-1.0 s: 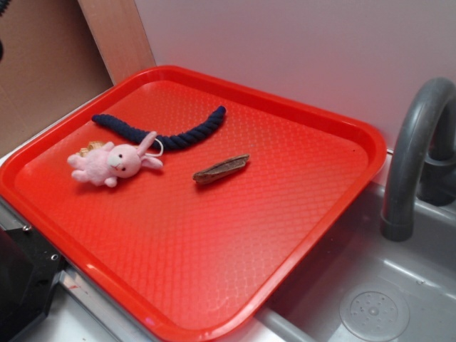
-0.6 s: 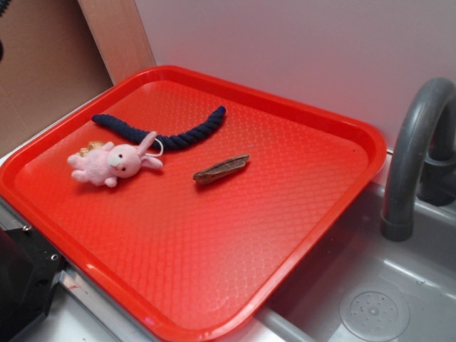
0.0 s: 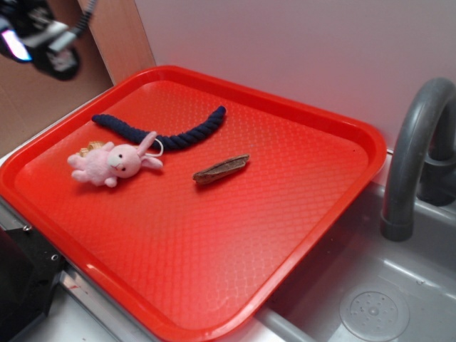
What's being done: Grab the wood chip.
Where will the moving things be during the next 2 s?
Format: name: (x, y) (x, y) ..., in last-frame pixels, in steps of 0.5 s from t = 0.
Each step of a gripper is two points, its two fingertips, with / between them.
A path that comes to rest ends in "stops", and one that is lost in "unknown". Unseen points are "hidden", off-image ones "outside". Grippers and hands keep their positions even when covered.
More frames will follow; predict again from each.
black robot gripper: (24, 61)/(58, 78) (123, 116)/(156, 135) (201, 163)/(234, 190) (206, 175)/(233, 201) (200, 178)/(218, 198)

